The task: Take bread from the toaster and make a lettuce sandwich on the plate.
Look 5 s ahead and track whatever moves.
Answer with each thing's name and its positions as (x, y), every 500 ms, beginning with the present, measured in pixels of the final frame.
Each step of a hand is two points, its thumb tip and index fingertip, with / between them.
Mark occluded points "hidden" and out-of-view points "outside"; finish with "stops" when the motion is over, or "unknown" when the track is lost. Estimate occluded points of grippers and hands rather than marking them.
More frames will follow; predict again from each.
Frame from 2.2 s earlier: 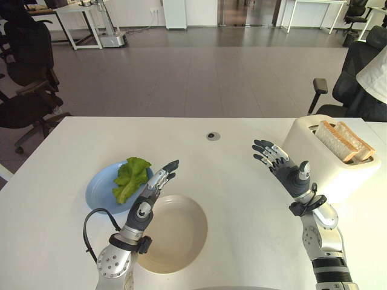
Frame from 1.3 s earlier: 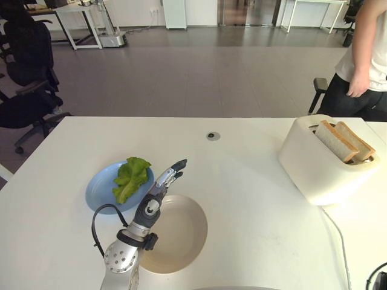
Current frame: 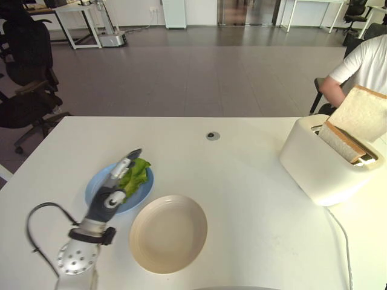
white bread slice: (361, 115) (237, 182) (173, 225) (168, 232) stops
blue plate: (120, 187) (120, 187) (120, 187) (120, 187) (120, 187) (120, 187) (120, 187) (120, 187) (120, 187) (120, 187) (115, 178)
left robot hand: (122, 195)/(141, 150) (118, 197)/(115, 168) (120, 195)/(112, 167) (131, 199)/(118, 174) (129, 199)/(117, 178) (123, 198)/(115, 180) (128, 200)/(121, 184) (129, 197)/(121, 180) (135, 196)/(123, 177) (142, 195)/(126, 175) (139, 198)/(131, 183)
right robot hand: outside (254, 174)/(246, 161) (184, 210)/(179, 199) (187, 191)/(169, 177) (196, 189)/(176, 171) (203, 193)/(185, 171) (204, 195)/(187, 172) stops

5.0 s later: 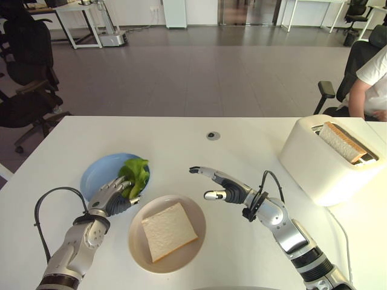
green lettuce leaf: (134, 179) (135, 180) (134, 181) (133, 181) (133, 182) (132, 186) (126, 183) (119, 180) (158, 208) (168, 225) (174, 228)
blue plate: (115, 178) (118, 179) (120, 180) (120, 179) (121, 179) (122, 181) stops
left robot hand: (139, 198)/(131, 183) (142, 197)/(132, 181) (144, 191)/(130, 175) (141, 186)/(127, 171) (135, 190)/(128, 177) (132, 190)/(130, 178) (133, 189)/(131, 175) (134, 187)/(132, 173) (168, 216)/(170, 196) (176, 241)/(178, 220) (183, 247)/(180, 215)
right robot hand: (204, 196)/(189, 170) (204, 196)/(189, 171) (204, 196)/(189, 170) (205, 195)/(190, 170) (205, 195)/(190, 169) (205, 195)/(190, 169) (205, 195)/(190, 169) (205, 195)/(190, 170) (208, 193)/(193, 168) (211, 192)/(196, 167) (214, 192)/(198, 166)

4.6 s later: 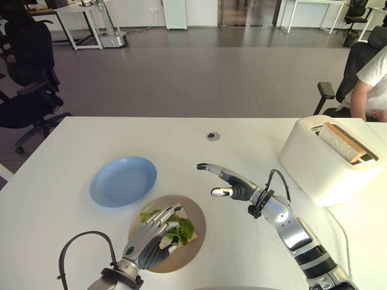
white bread slice: (169, 232) (169, 232) (169, 232) (169, 232) hidden hidden hidden hidden (171, 230) (171, 227) (172, 225)
white bread slice: (340, 144) (340, 144) (340, 144) (342, 145) (279, 179) (217, 213) (166, 240) (167, 233) (174, 225) (175, 221) (176, 221)
green lettuce leaf: (169, 227) (175, 228) (178, 229) (178, 229) (178, 229) (178, 229) (178, 229) (178, 229) (177, 225) (178, 221) (180, 218)
beige plate: (167, 234) (167, 234) (167, 234) (167, 234) (167, 234) (167, 234) (167, 234) (167, 234) (169, 232) (171, 229) (172, 227)
left robot hand: (177, 245)/(178, 225) (184, 248)/(181, 213) (171, 233)/(184, 174) (160, 234)/(181, 172) (157, 254)/(177, 189) (154, 274)/(173, 207) (148, 289)/(165, 223) (147, 289)/(163, 231) (157, 289)/(171, 234) (164, 287)/(172, 233) (167, 279)/(171, 227)
right robot hand: (212, 192)/(197, 167) (214, 192)/(199, 165) (314, 138)/(316, 92) (347, 153)/(354, 138) (287, 177)/(288, 163) (226, 200)/(222, 188) (176, 219)/(169, 207) (176, 212)/(169, 200) (178, 205)/(173, 193) (178, 192)/(176, 188) (208, 183)/(190, 169)

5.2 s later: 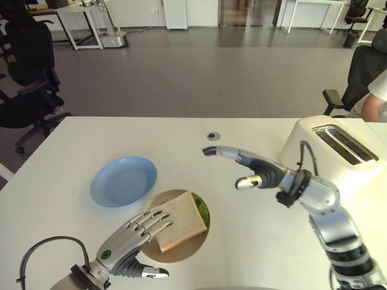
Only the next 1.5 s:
white bread slice: (174, 224) (174, 224) (194, 210) (209, 178)
white bread slice: (178, 221) (178, 221) (198, 207) (213, 171)
green lettuce leaf: (181, 217) (181, 217) (199, 203) (212, 171)
beige plate: (173, 226) (173, 226) (195, 210) (210, 176)
left robot hand: (168, 274)/(172, 222) (92, 281)/(101, 262) (161, 246)/(167, 234) (197, 214)/(201, 203)
right robot hand: (236, 185)/(203, 152) (246, 265)/(232, 251) (233, 254)/(222, 240) (241, 206)/(235, 195)

